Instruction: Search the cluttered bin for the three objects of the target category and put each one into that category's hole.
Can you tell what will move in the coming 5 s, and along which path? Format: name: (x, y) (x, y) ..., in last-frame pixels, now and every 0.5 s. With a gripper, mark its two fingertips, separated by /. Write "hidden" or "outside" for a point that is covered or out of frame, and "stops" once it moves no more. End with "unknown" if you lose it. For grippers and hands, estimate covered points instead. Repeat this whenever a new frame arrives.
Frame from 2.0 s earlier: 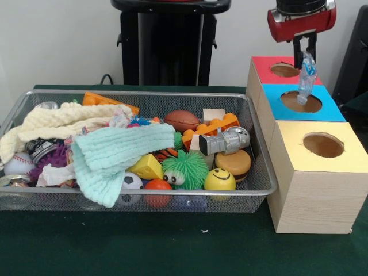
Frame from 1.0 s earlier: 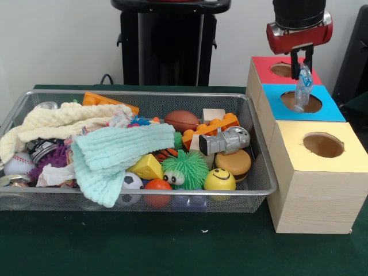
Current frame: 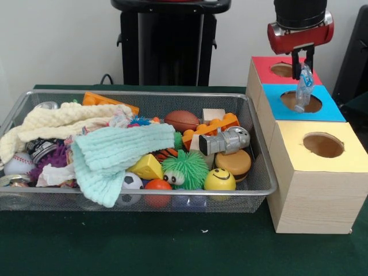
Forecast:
gripper: (299, 78)/(298, 78) (300, 79)/(299, 79) (298, 78)/(297, 78) (299, 77)/(299, 78) (299, 78)/(299, 78) (299, 78)/(298, 79) (307, 80)/(287, 85) (306, 80)/(287, 85) (290, 70)/(272, 75) (261, 77)/(242, 80) (220, 79)/(198, 82)

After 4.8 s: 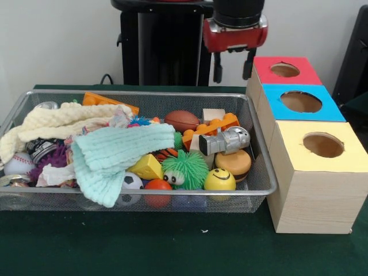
gripper: (241, 79)/(220, 82) (199, 77)/(177, 79) (161, 67)/(137, 67) (117, 65)/(92, 63) (89, 65)/(64, 62) (82, 76)/(58, 74) (77, 90)/(54, 88) (80, 101)/(59, 101) (89, 110)/(69, 111) (98, 118)/(80, 120) (96, 122)/(79, 124)

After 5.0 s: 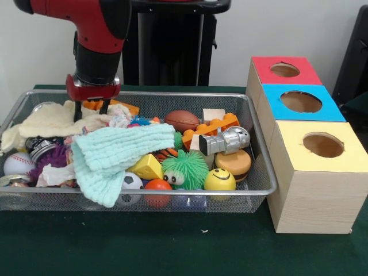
cream cloth: (60, 122) (60, 120) (63, 120) (82, 118) (117, 112) (147, 109) (165, 106) (180, 100) (193, 95) (213, 90) (230, 85)
gripper: (95, 123)/(78, 126) (85, 126)/(85, 126) (96, 121)/(96, 121) (125, 114)/(125, 114) (158, 106)/(158, 106) (180, 96)/(180, 96) (196, 86)/(196, 86) (206, 76)/(206, 76) (217, 68)/(217, 68) (234, 59)/(234, 59) (249, 51)/(249, 51)

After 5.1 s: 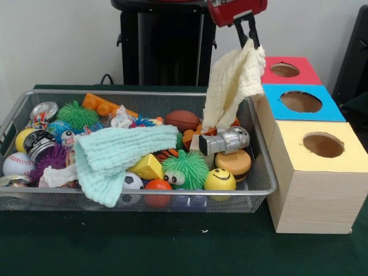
cream cloth: (233, 85) (228, 90) (211, 99) (205, 114) stops
gripper: (248, 51)/(248, 51) (246, 56)/(246, 56) (220, 69)/(220, 69) (215, 72)/(199, 75) (213, 72)/(195, 76) (205, 74)/(187, 77) (185, 78)/(168, 79) (153, 79)/(133, 79) (107, 84)/(83, 82) (83, 98)/(56, 95) (68, 115)/(40, 112)

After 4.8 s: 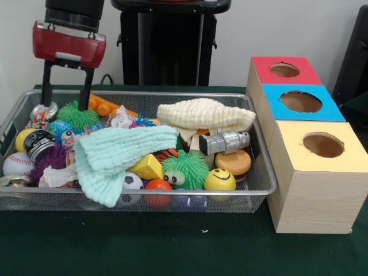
mint green cloth: (116, 158) (116, 158) (116, 158) (117, 158) (120, 156) (118, 154) (111, 155) (103, 156) (95, 156) (105, 155) (124, 150)
multicoloured patterned cloth: (87, 152) (87, 152) (87, 152) (87, 152) (89, 153) (86, 154) (80, 155) (75, 156) (72, 157) (78, 156) (88, 154)
gripper: (75, 109)/(48, 105) (68, 120)/(40, 118) (90, 127)/(65, 127) (118, 131)/(94, 133) (150, 137)/(127, 139) (144, 136)/(123, 137) (124, 133)/(104, 133) (86, 136)/(86, 136) (67, 138)/(67, 138) (96, 135)/(96, 135) (136, 127)/(136, 127)

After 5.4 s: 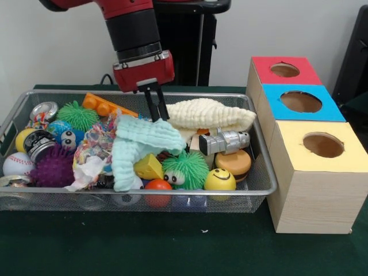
mint green cloth: (141, 145) (158, 144) (162, 147) (177, 140) (191, 133) (197, 130) (200, 128) (209, 119) (201, 136) (194, 151) (194, 151)
multicoloured patterned cloth: (97, 153) (102, 156) (102, 156) (110, 155) (117, 154) (116, 154) (115, 154) (114, 154) stops
gripper: (159, 122)/(159, 122) (174, 121)/(174, 121) (184, 118)/(184, 118) (200, 104)/(200, 104) (221, 92)/(221, 92) (229, 88)/(229, 88) (232, 86)/(232, 86) (246, 72)/(246, 72) (252, 70)/(233, 76) (244, 72)/(223, 77) (215, 71)/(193, 74)

